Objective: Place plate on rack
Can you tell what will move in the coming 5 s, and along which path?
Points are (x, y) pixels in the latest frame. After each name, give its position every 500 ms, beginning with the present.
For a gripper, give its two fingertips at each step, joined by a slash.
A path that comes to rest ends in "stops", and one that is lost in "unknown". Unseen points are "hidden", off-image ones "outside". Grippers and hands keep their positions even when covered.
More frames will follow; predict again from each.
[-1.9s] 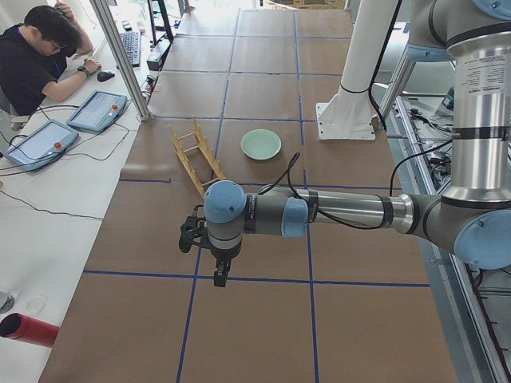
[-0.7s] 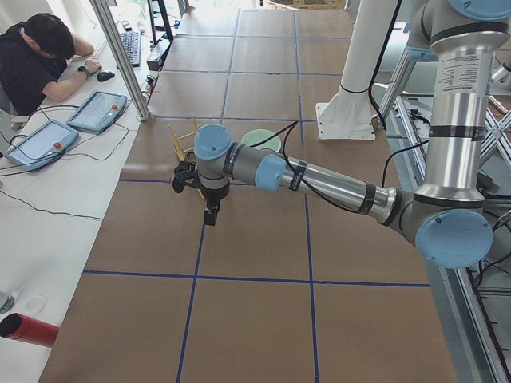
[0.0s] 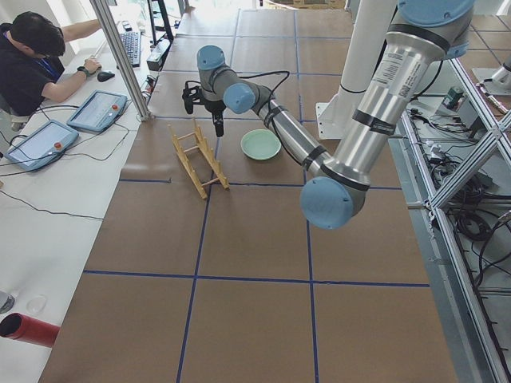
light green plate: (261, 144) (261, 144) (261, 144) (261, 144) (261, 145) (262, 145) (246, 123) (228, 97) (209, 79) (189, 92) (174, 103)
robot gripper: (220, 136)/(220, 133) (232, 125)/(234, 122) (241, 124)/(243, 122) (249, 129)/(251, 127) (255, 133)/(256, 131) (255, 132)/(256, 130) (241, 108)/(242, 106) (225, 81)/(226, 79) (209, 62)/(209, 59) (191, 76)/(191, 74) (179, 88)/(179, 86)

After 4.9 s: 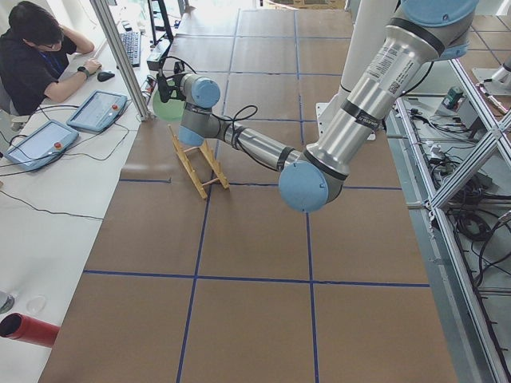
light green plate: (174, 101) (175, 108) (176, 115) (179, 121) (183, 125) stops
robot gripper: (179, 86)/(179, 84) (180, 93)/(180, 90) (181, 99)/(181, 97) (184, 105)/(183, 102) (188, 110)/(187, 106) (191, 130)/(191, 126) (193, 151)/(194, 147) (193, 181)/(195, 177) (187, 234)/(192, 231) (187, 271)/(193, 269) (195, 279)/(199, 276)

